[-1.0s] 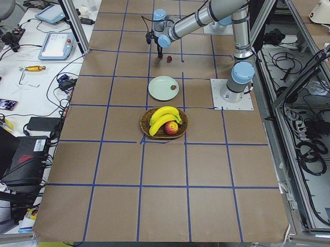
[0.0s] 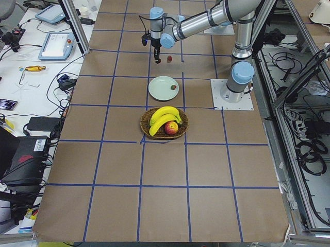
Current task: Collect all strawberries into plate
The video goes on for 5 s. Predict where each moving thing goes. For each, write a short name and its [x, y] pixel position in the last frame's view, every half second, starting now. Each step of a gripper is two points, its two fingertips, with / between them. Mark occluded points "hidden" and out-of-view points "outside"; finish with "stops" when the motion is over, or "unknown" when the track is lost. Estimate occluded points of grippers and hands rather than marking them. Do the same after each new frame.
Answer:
red strawberry: [158, 61] [160, 72] [162, 82] [164, 88] stops
red strawberry: [169, 59] [169, 59] [169, 59] [169, 59] [169, 59] [169, 59] [169, 59] [169, 60] [167, 64] [165, 68] [160, 76]
robot's left gripper: [158, 64]/[158, 61] [164, 81]/[165, 78] [167, 88]/[168, 84] [163, 71]/[164, 64] [167, 58]/[167, 51] [168, 60]/[168, 54] [170, 62]/[170, 57] [170, 60]/[169, 58] [167, 61]/[166, 58] [166, 72]/[167, 69] [166, 81]/[166, 78]

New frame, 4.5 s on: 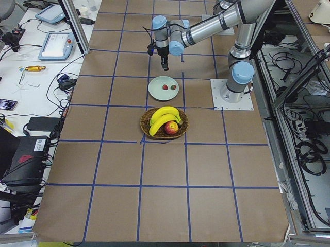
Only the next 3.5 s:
red strawberry: [166, 68] [161, 75] [156, 83] [154, 85] [156, 83] stops
robot's left gripper: [166, 71]/[167, 68] [166, 81]/[167, 78] [161, 81]/[162, 72] [150, 62]/[152, 53] [149, 39]/[151, 29] [153, 34]/[155, 24] [155, 36]/[157, 25] [156, 36]/[157, 26]

